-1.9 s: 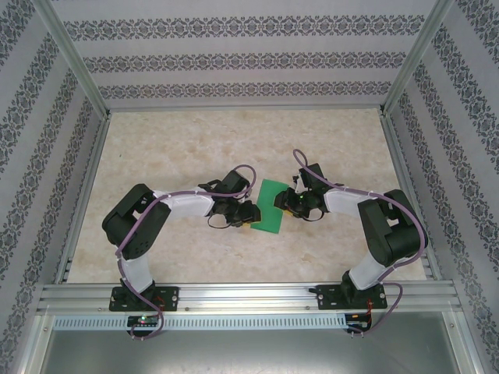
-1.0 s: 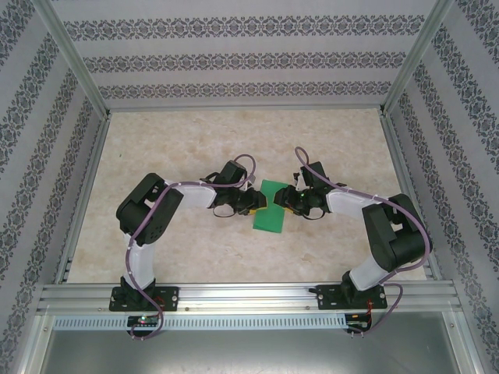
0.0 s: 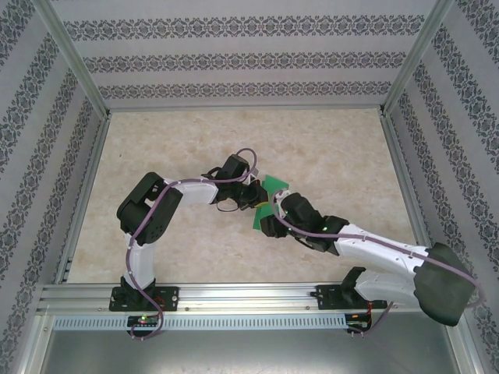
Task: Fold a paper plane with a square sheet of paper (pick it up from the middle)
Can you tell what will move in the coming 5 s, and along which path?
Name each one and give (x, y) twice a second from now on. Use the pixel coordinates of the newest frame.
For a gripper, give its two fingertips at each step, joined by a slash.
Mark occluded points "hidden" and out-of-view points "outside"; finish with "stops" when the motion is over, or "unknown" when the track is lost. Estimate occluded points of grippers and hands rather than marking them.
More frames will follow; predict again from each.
green folded paper: (271, 204) (271, 204) (271, 203) (271, 203) (271, 203) (271, 202) (266, 199) (249, 197) (233, 204) (228, 212) (228, 211)
robot's left gripper: (267, 202)/(268, 201) (267, 202)/(268, 201) (268, 201)/(269, 201) (268, 201)/(269, 201) (269, 201)/(270, 200) (269, 200)/(270, 199) (238, 192)/(250, 185) (220, 191)/(233, 184) (208, 182)/(221, 175) (205, 204)/(220, 195) (221, 206)/(229, 198)
robot's right gripper: (262, 222)/(274, 218) (257, 223)/(268, 217) (260, 222)/(269, 218) (255, 226)/(270, 218) (259, 223)/(267, 218) (264, 219)/(264, 219) (255, 220)/(255, 220) (242, 204)/(242, 204) (236, 200)/(236, 200) (232, 213)/(232, 213) (231, 215)/(231, 215)

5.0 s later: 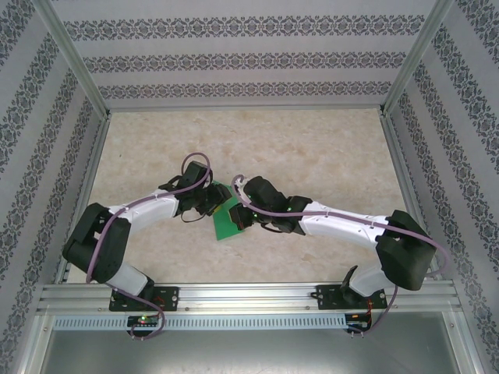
green folded paper: (228, 211) (229, 211) (230, 210) (232, 210) (241, 212) (250, 215) (253, 212) (259, 209) (261, 209) (263, 211) (264, 212)
robot's left gripper: (221, 206)/(229, 198) (229, 199)/(229, 198) (230, 198)/(230, 198) (231, 197)/(232, 197) (237, 191)/(246, 184) (231, 191)/(249, 181) (214, 191)/(234, 179) (217, 198)/(227, 192) (234, 211)/(238, 208) (245, 218)/(249, 216) (253, 218)/(253, 217)
robot's right gripper: (231, 215)/(231, 215) (230, 226)/(236, 220) (231, 236)/(239, 226) (236, 226)/(237, 225) (253, 218)/(253, 218) (277, 215)/(277, 215) (268, 210)/(268, 210) (264, 214)/(264, 214) (248, 216)/(248, 216) (256, 223)/(256, 223) (257, 223)/(257, 223)

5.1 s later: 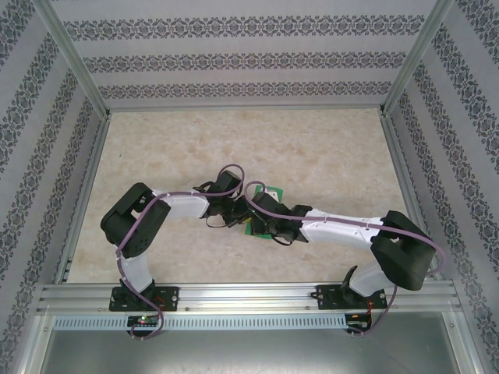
robot's right gripper: (256, 223)/(256, 223) (261, 225)/(261, 225) (269, 218)/(269, 218) (271, 219)/(271, 219) (273, 216)/(273, 216) (274, 216)/(274, 216) (273, 213)/(273, 213) (274, 214)/(274, 214) stops

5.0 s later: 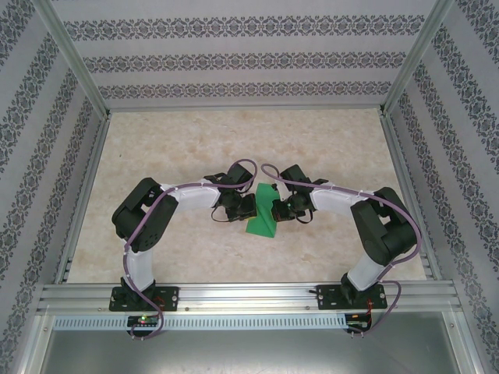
robot's left gripper: (253, 217)/(253, 217) (253, 217)/(253, 217) (253, 217)/(253, 217) (251, 215)/(251, 215) (259, 209)/(260, 209) (262, 213)/(263, 213) (260, 212)/(261, 212) (258, 209)/(259, 209) (255, 209)/(256, 208) stops

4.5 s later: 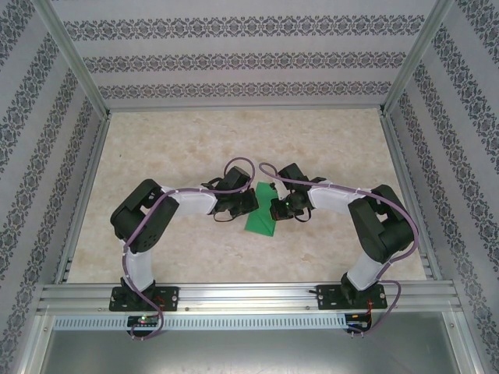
robot's left gripper: (255, 207)/(255, 207) (253, 206)/(253, 206) (244, 202)/(245, 201) (257, 202)/(257, 202) (260, 209)/(261, 209) stops
robot's right gripper: (273, 217)/(273, 217) (272, 216)/(272, 216) (271, 215)/(271, 215) (271, 215)/(271, 215) (271, 215)/(271, 215) (271, 215)/(272, 215) (273, 214)/(277, 213) (262, 213)/(262, 213) (259, 222)/(259, 222) (264, 225)/(264, 225) (268, 224)/(269, 224)

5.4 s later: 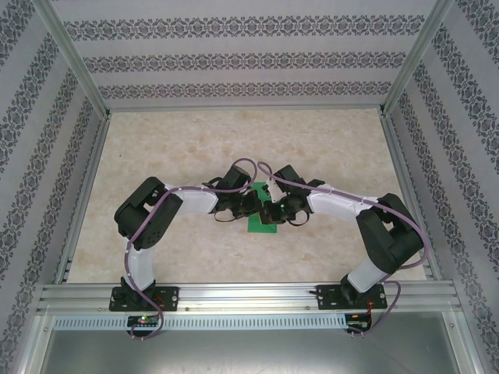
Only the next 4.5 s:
robot's right gripper: (261, 222)/(262, 222) (269, 229)/(270, 229) (272, 233)/(274, 233) (280, 235)/(282, 236) (269, 220)/(271, 220) (270, 229)/(272, 229) (277, 229)/(278, 230) (278, 222)/(279, 223) (277, 228)/(278, 229) (273, 228)/(274, 228)

